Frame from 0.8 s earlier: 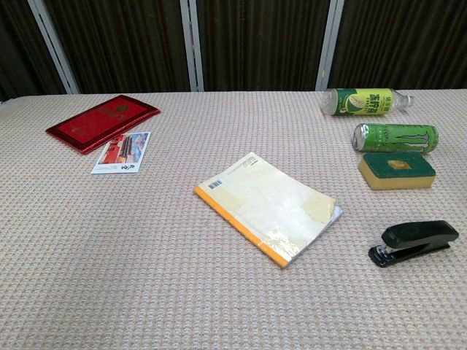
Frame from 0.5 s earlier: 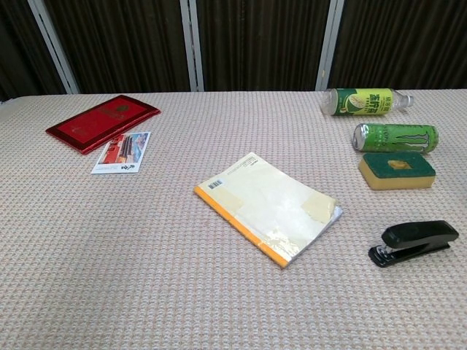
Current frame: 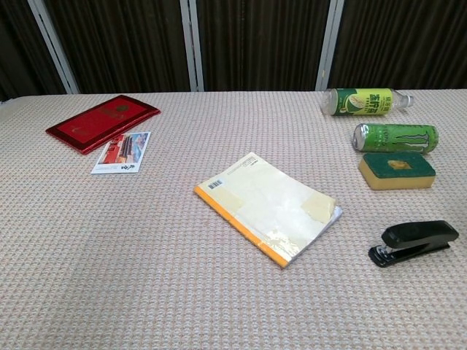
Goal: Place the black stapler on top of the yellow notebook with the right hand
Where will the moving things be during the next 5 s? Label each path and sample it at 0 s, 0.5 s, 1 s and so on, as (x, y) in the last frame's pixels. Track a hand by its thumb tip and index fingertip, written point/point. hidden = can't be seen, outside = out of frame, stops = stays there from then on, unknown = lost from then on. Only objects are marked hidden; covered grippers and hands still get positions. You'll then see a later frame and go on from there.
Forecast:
black stapler: (414, 242) (414, 242) (414, 242) (418, 244) (419, 240) (388, 227) (329, 215) (286, 206) (279, 202) (281, 201) (281, 206)
right robot hand: outside (434, 272)/(387, 197) (426, 265)/(390, 211) (419, 259)/(400, 225) (411, 250)/(409, 229) (380, 237)/(378, 214) (319, 226)/(315, 200) (276, 217)/(272, 192) (269, 212)/(264, 188) (273, 209)/(260, 173) (298, 203)/(266, 140)

